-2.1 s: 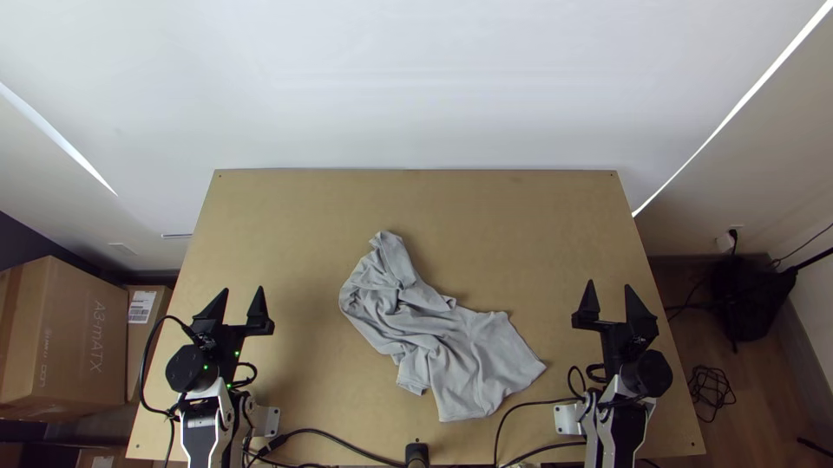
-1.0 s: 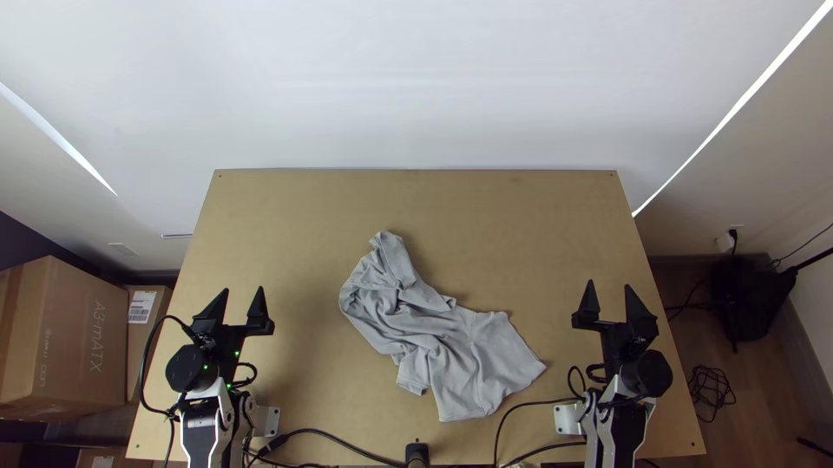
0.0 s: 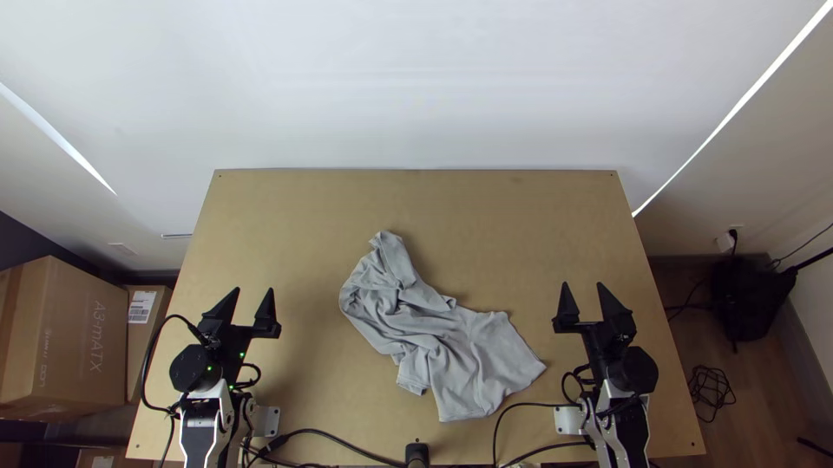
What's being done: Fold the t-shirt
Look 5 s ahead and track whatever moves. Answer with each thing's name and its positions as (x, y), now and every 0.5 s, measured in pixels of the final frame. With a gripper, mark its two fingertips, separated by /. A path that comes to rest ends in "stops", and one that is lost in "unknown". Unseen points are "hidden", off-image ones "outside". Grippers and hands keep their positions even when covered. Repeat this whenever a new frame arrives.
robot's left gripper: (242, 288)/(278, 291) (235, 262)/(273, 263) (258, 261)/(292, 257) (272, 270)/(305, 265) (276, 261)/(309, 256) (273, 254)/(306, 250) (273, 252)/(307, 248) (290, 247)/(325, 250) (363, 216)/(394, 237) (413, 259)/(430, 290) (437, 283)/(449, 314)
robot's right gripper: (562, 281)/(599, 282) (560, 248)/(600, 246) (519, 240)/(554, 239) (471, 327)/(505, 334) (465, 387)/(501, 389) (470, 409)/(507, 409) (463, 419)/(499, 413) (458, 412)/(491, 401) (458, 401)/(491, 393) (458, 384)/(490, 380) (459, 373)/(490, 371)

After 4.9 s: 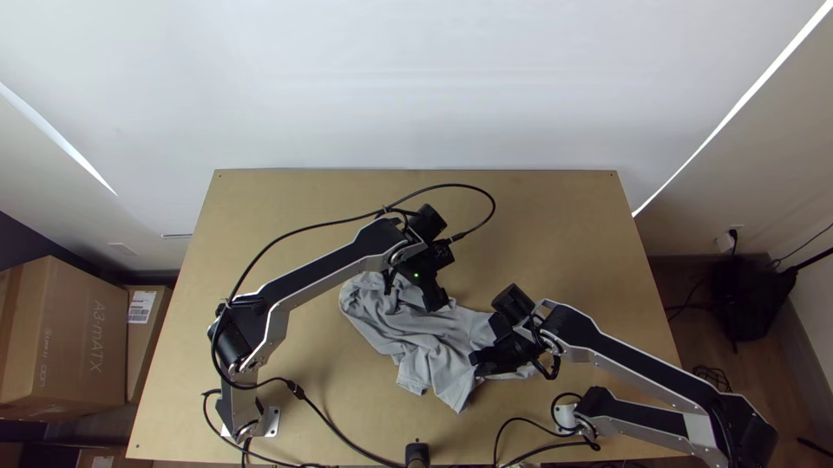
grey t-shirt: (435, 330) (435, 330) (434, 326) (429, 306) (426, 234) (425, 152) (428, 157) (415, 249) (404, 337) (407, 330) (410, 309)
robot's left gripper: (435, 279)/(448, 310) (443, 300)/(454, 330) (434, 273)/(450, 300) (366, 194)/(394, 211) (260, 133)/(300, 135) (159, 42)/(209, 34) outside/(55, 1) outside/(9, 127) (194, 246)/(235, 238) (243, 234)/(276, 226) (260, 202)/(291, 195)
robot's right gripper: (458, 374)/(489, 371) (461, 369)/(492, 367) (470, 340)/(499, 344) (497, 283)/(523, 289) (547, 166)/(580, 172) (610, 24)/(657, 29) (745, 10)/(805, 9) (783, 138)/(831, 121) (534, 224)/(567, 221) (506, 219)/(535, 224) (502, 187)/(529, 195)

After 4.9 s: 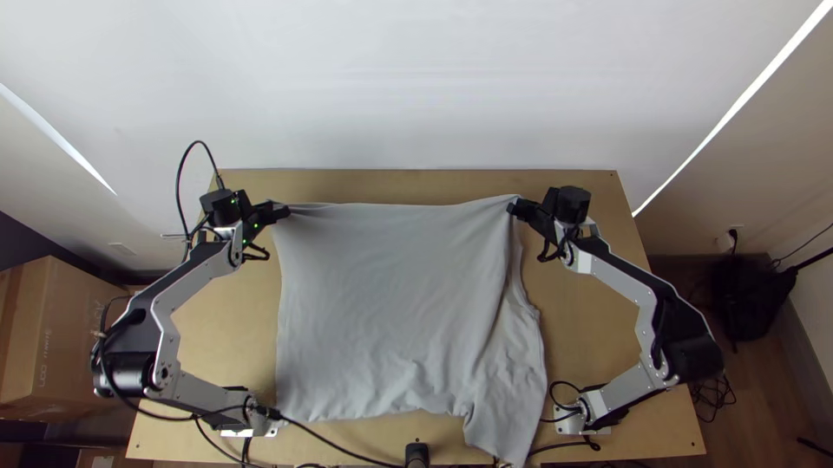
grey t-shirt: (409, 316) (415, 287) (419, 281) stops
robot's left gripper: (257, 207)/(288, 200) (277, 187)/(306, 182) (275, 170)/(304, 164) (253, 152)/(286, 144) (225, 177)/(261, 169) (228, 193)/(265, 186) (228, 196)/(264, 188) (229, 204)/(266, 197) (258, 285)/(290, 292) (266, 347)/(293, 363) (277, 362)/(302, 386)
robot's right gripper: (503, 193)/(530, 201) (504, 166)/(530, 174) (514, 147)/(542, 158) (564, 169)/(593, 190) (561, 272)/(589, 291) (542, 321)/(572, 331) (533, 325)/(563, 333) stops

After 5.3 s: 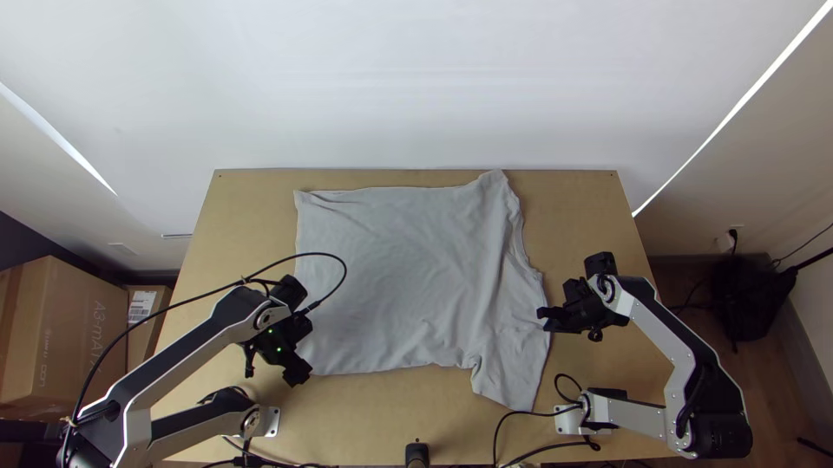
grey t-shirt: (419, 281) (419, 281) (420, 279) (422, 278) (418, 241) (409, 186) (413, 142) (416, 99) (411, 235) (406, 342) (408, 329)
robot's left gripper: (282, 362)/(306, 386) (282, 365)/(306, 390) (286, 365)/(311, 389) (288, 334)/(316, 352) (272, 265)/(307, 275) (226, 156)/(270, 158) (171, 53)/(227, 48) outside outside (210, 248)/(254, 245) (249, 228)/(284, 223)
robot's right gripper: (529, 326)/(559, 330) (529, 326)/(559, 330) (529, 326)/(560, 330) (533, 323)/(563, 328) (549, 251)/(578, 259) (570, 143)/(602, 151) (605, 31)/(646, 40) (787, 11)/outside (825, 154)/outside (546, 235)/(578, 238) (520, 226)/(548, 234)

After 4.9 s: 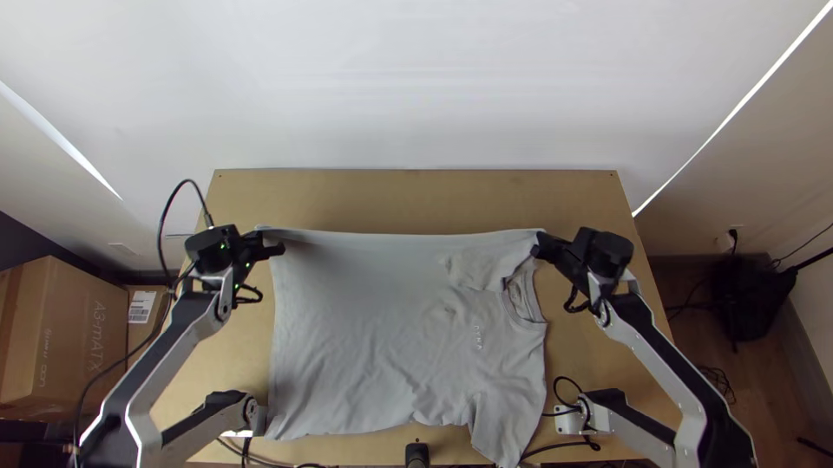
grey t-shirt: (407, 331) (409, 317) (410, 304) (411, 290) (411, 288) (411, 293) stops
robot's left gripper: (244, 234)/(280, 229) (264, 215)/(296, 210) (273, 200)/(303, 195) (277, 196)/(306, 189) (274, 202)/(301, 192) (267, 223)/(294, 213) (269, 239)/(296, 228) (272, 247)/(299, 236) (257, 241)/(287, 232) (242, 246)/(273, 238) (241, 249)/(273, 240)
robot's right gripper: (524, 227)/(553, 233) (510, 209)/(536, 219) (506, 189)/(531, 199) (504, 181)/(528, 192) (508, 180)/(533, 193) (508, 196)/(535, 209) (508, 222)/(535, 234) (505, 240)/(533, 251) (534, 235)/(562, 250) (534, 299)/(565, 312) (523, 326)/(555, 336)

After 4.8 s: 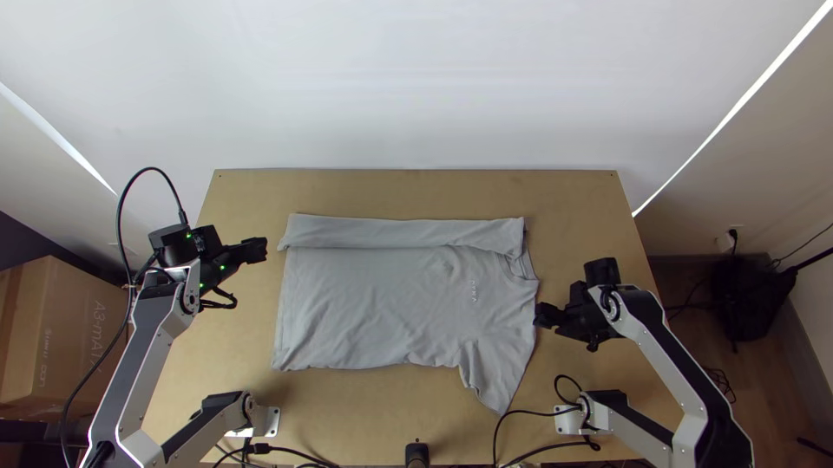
grey t-shirt: (411, 298) (411, 298) (411, 298) (411, 297) (412, 297) (412, 296) (414, 294) (410, 279) (408, 262) (407, 250) (407, 248)
robot's left gripper: (241, 248)/(273, 240) (242, 251)/(274, 243) (256, 295)/(289, 305) (256, 345)/(283, 363) (263, 361)/(288, 382) (267, 345)/(290, 366) (260, 336)/(285, 354) (278, 298)/(278, 298) (268, 243)/(296, 253) (281, 206)/(309, 214) (291, 216)/(316, 221)
robot's right gripper: (527, 320)/(559, 331) (515, 338)/(548, 345) (511, 339)/(543, 344) (511, 337)/(543, 343) (511, 337)/(542, 343) (513, 334)/(543, 344) (540, 333)/(540, 333) (520, 295)/(548, 307) (517, 249)/(544, 262) (521, 223)/(524, 225) (507, 211)/(531, 226)

